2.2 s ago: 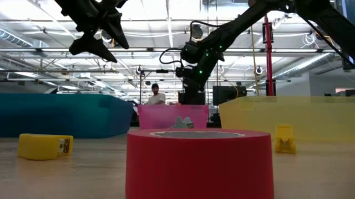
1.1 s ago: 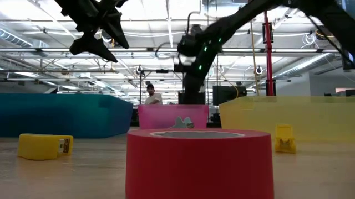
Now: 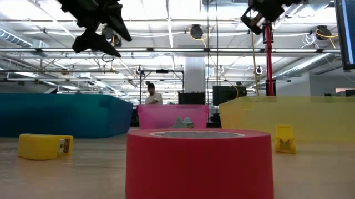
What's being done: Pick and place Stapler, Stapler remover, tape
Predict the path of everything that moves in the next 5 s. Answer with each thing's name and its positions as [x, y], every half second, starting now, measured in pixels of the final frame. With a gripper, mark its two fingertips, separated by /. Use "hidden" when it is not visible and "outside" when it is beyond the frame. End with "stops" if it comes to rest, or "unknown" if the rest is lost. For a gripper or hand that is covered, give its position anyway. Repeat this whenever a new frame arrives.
red tape roll: [199, 169] [199, 169] [199, 169] [199, 169] [199, 169] [199, 169] [195, 149] [179, 69] hidden hidden hidden
robot's left gripper: [122, 56]/[133, 42] [141, 20]/outside [131, 6]/outside [176, 20]/outside [162, 89]/[215, 55] [138, 121]/[193, 94] [122, 187]/[166, 187] [179, 54]/[189, 45] outside outside outside
robot's right gripper: outside/[265, 2] outside outside outside outside outside outside outside outside outside outside

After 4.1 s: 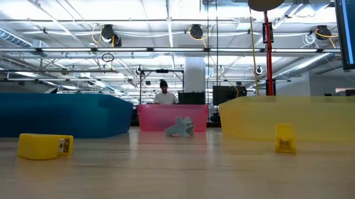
red tape roll: hidden hidden hidden hidden hidden [224, 13] [204, 46] [192, 82] [188, 103] hidden hidden
robot's left gripper: outside outside outside outside outside [133, 17]/[144, 12] [97, 1]/outside [95, 10]/[100, 2] [103, 28]/[106, 17] [112, 41]/[113, 30] [112, 49]/[113, 39]
robot's right gripper: outside outside outside outside outside [216, 7]/[216, 8] [195, 46]/[196, 46] [181, 83]/[182, 83] [189, 107]/[190, 107] [185, 108]/[186, 108] [186, 113]/[186, 112]

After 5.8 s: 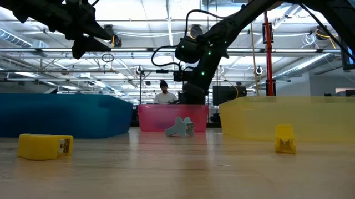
robot's left gripper: [112, 49]/[113, 38] [112, 49]/[113, 38] [112, 48]/[112, 38] [112, 48]/[113, 37] [111, 48]/[113, 35] [105, 37]/[104, 20] [96, 27]/[92, 8] [97, 28]/[94, 9] outside outside outside
robot's right gripper: [187, 114]/[188, 113] [187, 120]/[188, 119] [185, 121]/[186, 119] [188, 70]/[190, 71] [253, 34]/[245, 43] outside/[339, 42] [306, 54]/[283, 60] [292, 84]/[270, 89] [271, 57]/[252, 63] [276, 53]/[258, 62] [268, 55]/[253, 65]

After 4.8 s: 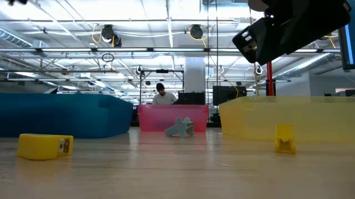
robot's right gripper: [276, 53]/[258, 62] [268, 44]/[256, 56] [308, 18]/[293, 30] [304, 10]/[292, 21] [301, 11]/[290, 22] [301, 11]/[290, 22] [301, 11]/[290, 22] [301, 11]/[290, 22] [301, 11]/[290, 22] [299, 13]/[289, 24] [298, 14]/[288, 25]

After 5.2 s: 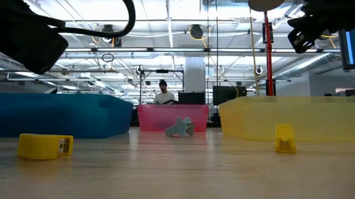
robot's left gripper: outside outside [71, 53]/[74, 53] [103, 82]/[105, 82] [92, 112]/[94, 112] [90, 120]/[94, 120] [90, 115]/[100, 114] [110, 52]/[108, 27] [78, 83]/[45, 63] [68, 135]/[24, 136] [75, 151]/[33, 159]
robot's right gripper: [298, 13]/[288, 25] [297, 14]/[287, 25] [278, 27]/[273, 36] stops

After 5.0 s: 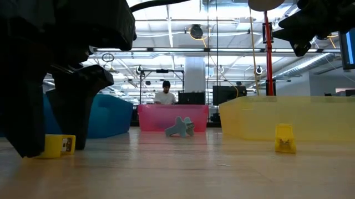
yellow stapler: [49, 146] [40, 129] [70, 72] [56, 68] hidden hidden hidden hidden hidden hidden hidden
robot's left gripper: [75, 151]/[33, 159] [67, 152]/[52, 155] [115, 53]/[114, 49] [63, 68]/[63, 70] [36, 111]/[38, 112] [39, 124]/[42, 125] [42, 124]/[48, 126] [86, 84]/[94, 77] [170, 27]/[177, 7] [227, 71]/[247, 55] [253, 103]/[287, 84]

